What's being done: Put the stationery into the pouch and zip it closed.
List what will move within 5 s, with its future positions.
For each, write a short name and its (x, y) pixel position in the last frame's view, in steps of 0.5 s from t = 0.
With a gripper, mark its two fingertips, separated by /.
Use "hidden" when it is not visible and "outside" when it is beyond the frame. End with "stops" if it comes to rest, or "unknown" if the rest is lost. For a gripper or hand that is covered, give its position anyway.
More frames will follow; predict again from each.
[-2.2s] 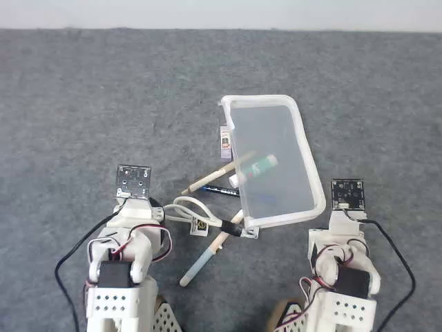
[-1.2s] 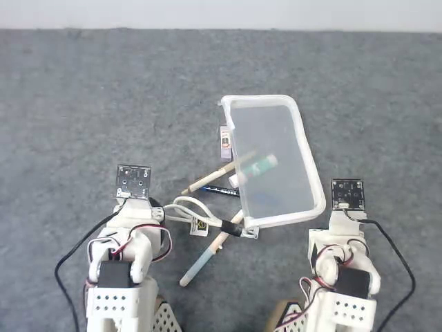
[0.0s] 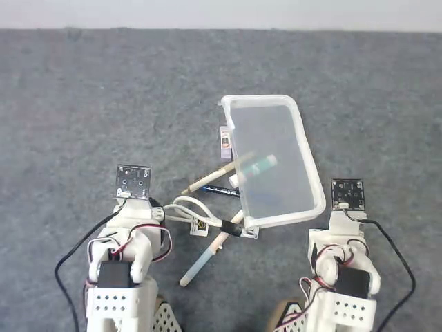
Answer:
translucent mesh zipper pouch: (272, 162) (272, 162) (272, 162) (272, 162) (272, 162) (272, 162) (272, 162) (271, 160) (262, 145) (255, 129) (254, 127)
left gripper: (143, 199)/(150, 198) (144, 199)/(151, 198) (144, 199)/(151, 198) (131, 195)/(138, 193) (128, 194)/(135, 192) stops
right gripper: (323, 228)/(330, 230) (323, 228)/(330, 230) (323, 228)/(330, 230) (327, 223)/(335, 225) (314, 216)/(323, 216) (311, 210)/(326, 209) (300, 215)/(317, 213) (290, 214)/(307, 211) (286, 192)/(301, 190) (280, 170)/(298, 170) (257, 173)/(278, 173)

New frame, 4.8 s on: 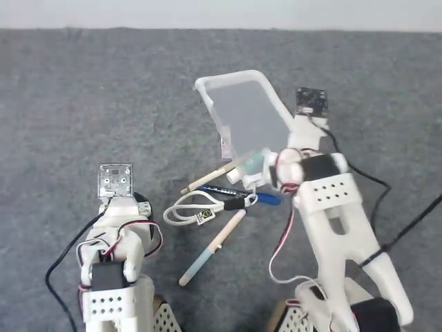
translucent mesh zipper pouch: (254, 127) (254, 127) (256, 129) (255, 128) (254, 127) (253, 126) (253, 123) (251, 122) (245, 122) (240, 124) (238, 127)
left gripper: (128, 194)/(135, 192) (124, 188)/(133, 186) (124, 188)/(133, 186) (125, 189)/(134, 187) (125, 189)/(134, 187) (125, 190)/(134, 187) (125, 190)/(134, 187) (119, 190)/(139, 186) (115, 190)/(145, 185) (113, 175)/(151, 170) (110, 151)/(161, 146)
right gripper: (274, 165)/(296, 165) (231, 185)/(253, 185) (224, 197)/(247, 194) (227, 201)/(248, 197) (230, 205)/(249, 201) (233, 210)/(250, 205) (236, 203)/(246, 200) (237, 199)/(243, 196) (238, 188)/(245, 186) (237, 175)/(243, 172) (231, 166)/(238, 163)

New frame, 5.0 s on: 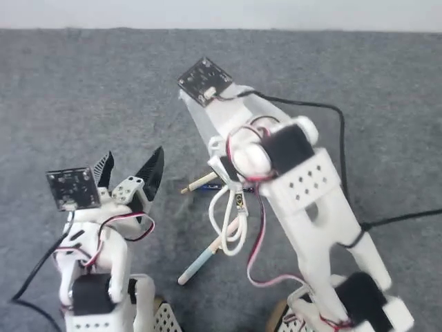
translucent mesh zipper pouch: (238, 127) (235, 129) (233, 138) (231, 135) (224, 138) (213, 138) (201, 139) (197, 138) (199, 139) (205, 144) (205, 157)
left gripper: (110, 151)/(161, 146) (148, 163)/(198, 168) (164, 166)/(214, 174) (160, 164)/(207, 172) (159, 162)/(193, 167) (158, 160)/(169, 162) (143, 159)/(151, 160) (137, 159)/(143, 159) (137, 159)/(151, 160) (135, 160)/(173, 161) (144, 161)/(175, 168)
right gripper: (231, 166)/(238, 163) (222, 163)/(229, 160) (215, 174)/(221, 170) (214, 174)/(220, 170) (212, 180)/(219, 177) (216, 176)/(222, 173) (229, 164)/(236, 160) (240, 155)/(246, 151) (243, 153)/(250, 150) (239, 160)/(245, 157) (228, 183)/(234, 178)

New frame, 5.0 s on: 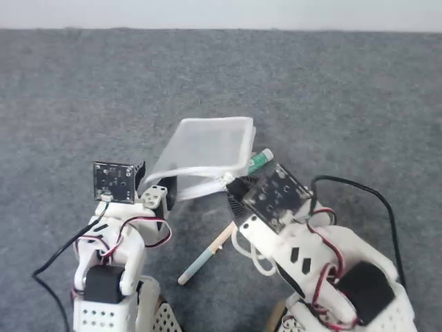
translucent mesh zipper pouch: (205, 157) (202, 152) (164, 157) (153, 158) (149, 157) (146, 157) (146, 157) (146, 157) (144, 156) (151, 139) (157, 135)
green and white glue stick: (250, 166) (250, 166) (250, 166) (250, 166) (250, 166) (250, 166) (250, 166) (251, 163) (255, 163) (259, 162) (261, 161)
left gripper: (144, 161)/(175, 168) (143, 162)/(149, 165) (112, 163)/(118, 165) (103, 163)/(108, 165) (99, 163)/(105, 165) (95, 163)/(102, 165) (95, 163)/(102, 165) (95, 163)/(102, 165) (94, 161)/(100, 163) (95, 140)/(102, 142) (109, 130)/(115, 133)
right gripper: (228, 183)/(234, 178) (233, 184)/(244, 176) (246, 164)/(262, 158) (248, 158)/(267, 156) (248, 154)/(269, 159) (247, 151)/(270, 161) (246, 149)/(268, 160) (251, 148)/(266, 157) (254, 147)/(269, 154) (258, 146)/(274, 152) (260, 145)/(277, 152)

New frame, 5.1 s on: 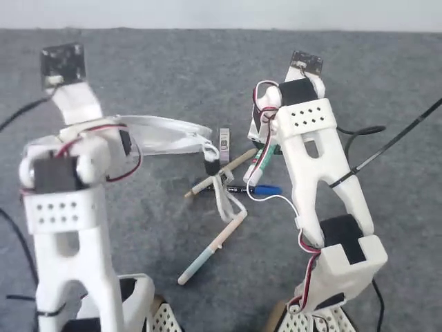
translucent mesh zipper pouch: (157, 135) (160, 129) (160, 127) (159, 126) (159, 124) (158, 123) (159, 124) (160, 126) (161, 127) (160, 124) (158, 121)
green and white glue stick: (262, 160) (257, 107) (204, 85) (180, 78) (175, 80) (170, 83) (163, 95) (157, 111) hidden hidden hidden
right gripper: (260, 145)/(278, 151) (255, 93)/(272, 100) (196, 70)/(218, 65) (169, 64)/(193, 54) (164, 70)/(189, 59) (159, 76)/(184, 64) (153, 91)/(175, 78) (148, 110)/(165, 96) (148, 117)/(167, 98) (162, 119)/(183, 99) (190, 109)/(213, 95)

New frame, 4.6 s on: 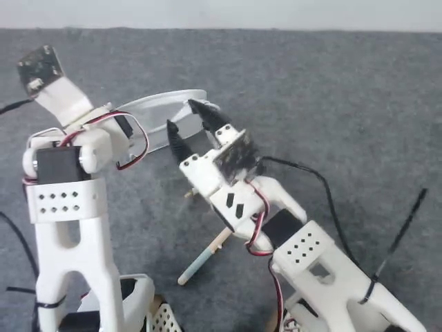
translucent mesh zipper pouch: (160, 122) (157, 121) (150, 119) (143, 118) (135, 117) stops
beige pen: (221, 173) (221, 173) (221, 173) (221, 173) (221, 173) (221, 173) (221, 173) (225, 169) (229, 165) (239, 166) (251, 173)
left gripper: (115, 126)/(121, 128) (114, 125)/(120, 127) (108, 124)/(113, 127) (100, 124)/(106, 127) (93, 124)/(98, 127) stops
right gripper: (167, 120)/(189, 100) (199, 106)/(222, 94) (220, 115)/(242, 111) (237, 128)/(259, 133) (233, 144)/(253, 153) (236, 151)/(250, 160) (240, 151)/(248, 158) (237, 139)/(246, 145) (234, 128)/(243, 131) (238, 122)/(247, 123) (247, 126)/(257, 126)

